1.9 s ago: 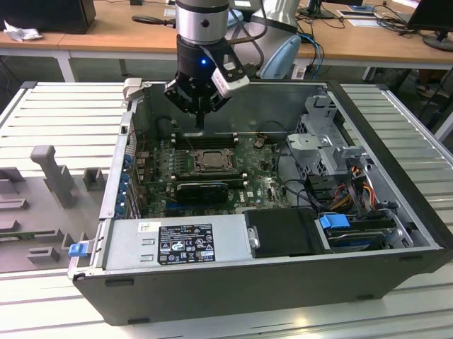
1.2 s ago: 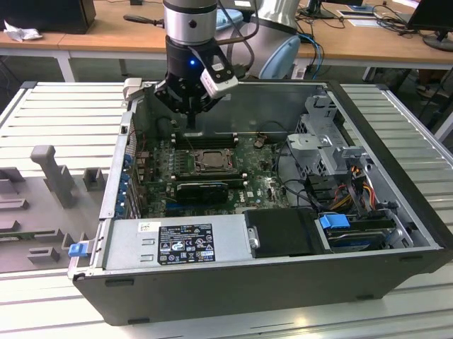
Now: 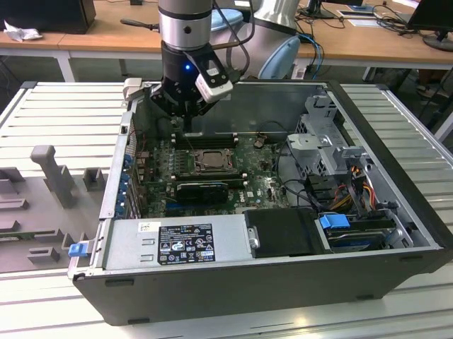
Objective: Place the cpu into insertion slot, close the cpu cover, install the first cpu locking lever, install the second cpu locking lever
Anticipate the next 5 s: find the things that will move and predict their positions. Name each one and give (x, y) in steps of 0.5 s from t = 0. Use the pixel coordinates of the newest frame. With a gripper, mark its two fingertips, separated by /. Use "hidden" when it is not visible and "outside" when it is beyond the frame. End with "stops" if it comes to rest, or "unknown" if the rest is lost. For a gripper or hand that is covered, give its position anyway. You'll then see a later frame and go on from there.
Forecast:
thin metal cpu locking lever: (189, 142) (189, 142) (189, 142) (189, 142) (189, 142) (189, 142) (189, 142) (192, 142) (197, 143) (202, 143) (207, 144)
gripper: (188, 131)/(187, 131) (187, 132)/(186, 132) (185, 133)/(185, 133) (183, 133)/(183, 133) (179, 134)/(179, 134) (175, 136)/(175, 136) (174, 138)/(174, 138) (175, 135)/(175, 135) (183, 134)/(182, 135) (197, 135)/(196, 135) (203, 133)/(203, 133)

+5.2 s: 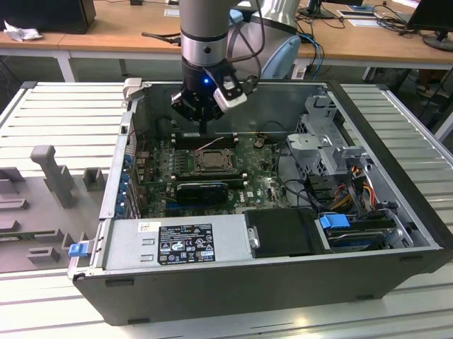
gripper: (203, 133)/(203, 133) (208, 138)/(208, 138) (212, 140)/(212, 140) (216, 140)/(215, 140) (218, 142)/(218, 142) (218, 145)/(218, 145) (219, 147)/(218, 147) (219, 148)/(219, 148) (219, 149)/(219, 149) (219, 148)/(219, 148) (220, 142)/(219, 142)

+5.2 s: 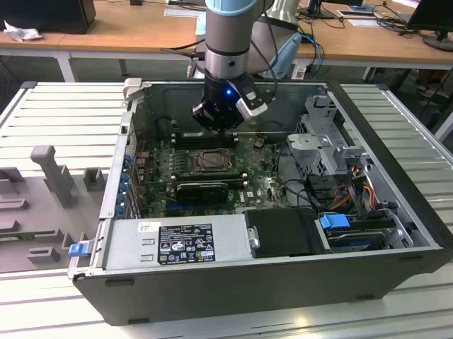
gripper: (220, 142)/(219, 142) (220, 143)/(220, 143) (220, 143)/(220, 143) (220, 143)/(220, 143) (220, 142)/(220, 143) (221, 144)/(220, 144) (221, 145)/(221, 145) (221, 147)/(221, 147) (222, 151)/(222, 151) (222, 149)/(222, 149) (223, 155)/(222, 155)

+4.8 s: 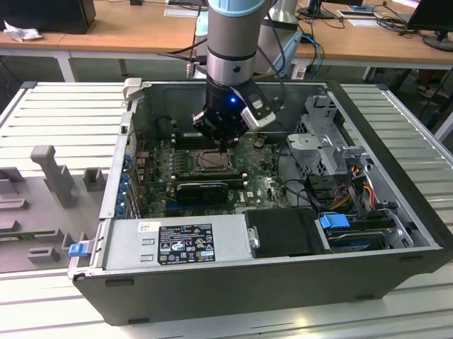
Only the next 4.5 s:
gripper: (223, 153)/(222, 153) (223, 158)/(223, 158) (222, 161)/(221, 161) (213, 163)/(213, 163) (208, 167)/(208, 167) (205, 169)/(204, 169) (203, 173)/(203, 173) (198, 172)/(197, 172) stops

